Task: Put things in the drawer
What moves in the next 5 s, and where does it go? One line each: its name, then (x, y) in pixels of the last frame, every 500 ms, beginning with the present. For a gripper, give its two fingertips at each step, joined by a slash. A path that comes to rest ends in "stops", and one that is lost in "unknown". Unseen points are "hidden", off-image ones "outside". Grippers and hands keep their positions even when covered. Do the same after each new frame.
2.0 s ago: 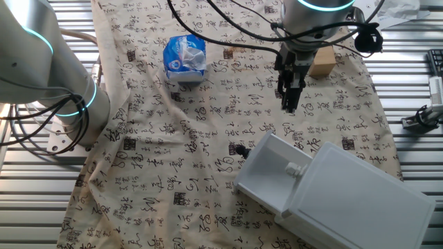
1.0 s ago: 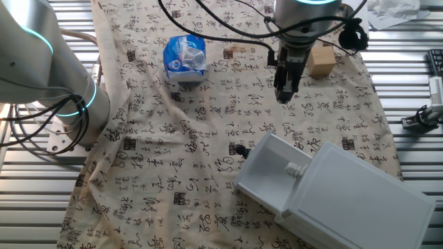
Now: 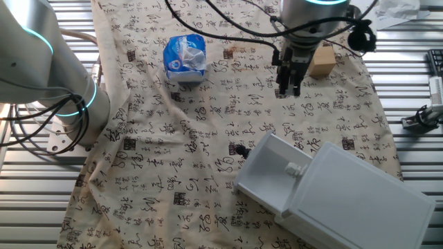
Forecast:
gripper: (283, 91)/(283, 91) (282, 92)/(282, 92) (281, 92)/(281, 92) (281, 93)/(281, 93) (277, 88)/(277, 88) (275, 85)/(275, 85) (280, 85)/(280, 85) (287, 79)/(287, 79) (293, 77)/(293, 77) (314, 70)/(314, 70) (315, 56)/(315, 56)

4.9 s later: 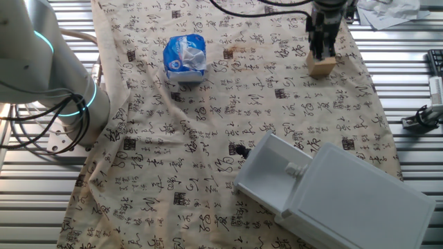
gripper: (315, 58)/(315, 58) (321, 51)/(321, 51) (314, 58)/(314, 58) (318, 55)/(318, 55) (320, 54)/(320, 54) (321, 54)/(321, 54) (320, 54)/(320, 54) (321, 54)/(321, 54) (323, 50)/(323, 50) (332, 43)/(332, 43) (329, 47)/(329, 47)

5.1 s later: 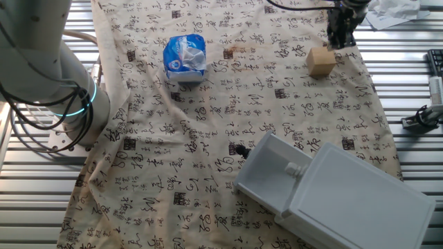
gripper: (328, 48)/(328, 48) (326, 50)/(326, 50) (325, 51)/(325, 51) (325, 52)/(325, 52) (324, 50)/(326, 54) (323, 42)/(329, 61) (323, 36)/(332, 64) (320, 40)/(329, 68) (318, 42)/(325, 70) (317, 44)/(324, 71) (318, 50)/(322, 69)

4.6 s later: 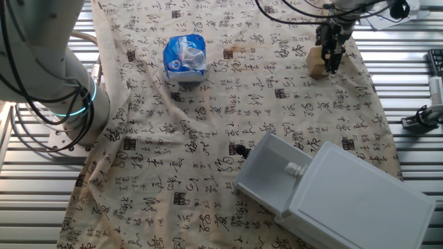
wooden block: (319, 62) (320, 57) (320, 53) (322, 49) (325, 47) (325, 47) (320, 53) (297, 66) (284, 73) (274, 77) (268, 80)
gripper: (317, 44)/(324, 71) (318, 50)/(322, 68) (317, 47)/(320, 63) (322, 41)/(326, 57) (322, 39)/(326, 55) (327, 35)/(331, 51) (319, 44)/(325, 60) (293, 57)/(301, 73) (263, 69)/(273, 86) (266, 69)/(275, 85) (265, 69)/(277, 85)

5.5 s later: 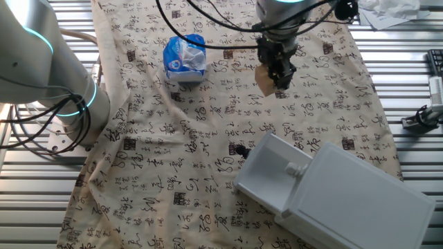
wooden block: (269, 80) (269, 80) (264, 89) (255, 129) (258, 150) (261, 157) (262, 160) (262, 160) (264, 160) (266, 160) (269, 161)
gripper: (266, 68)/(276, 85) (266, 69)/(277, 85) (258, 82)/(272, 99) (251, 115)/(268, 132) (255, 140)/(273, 156) (256, 145)/(274, 160) (257, 148)/(275, 164) (257, 150)/(276, 164) (259, 151)/(277, 165) (261, 149)/(280, 163) (263, 150)/(282, 164)

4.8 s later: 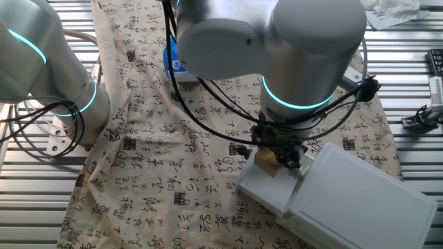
wooden block: (269, 160) (270, 162) (271, 160) (270, 155) (270, 155) (271, 156) (275, 162) (279, 162) (280, 159) (279, 158) (275, 164)
white plastic drawer cabinet: (341, 202) (342, 203) (343, 203) (343, 203) (343, 203) (343, 203) (346, 208) (348, 210) stops
gripper: (263, 149)/(282, 163) (264, 152)/(283, 166) (266, 149)/(285, 164) (265, 144)/(284, 160) (265, 140)/(282, 157) (269, 142)/(279, 163) (278, 149)/(279, 172) (286, 148)/(283, 172) (286, 139)/(282, 162) (283, 143)/(279, 166) (278, 149)/(275, 172)

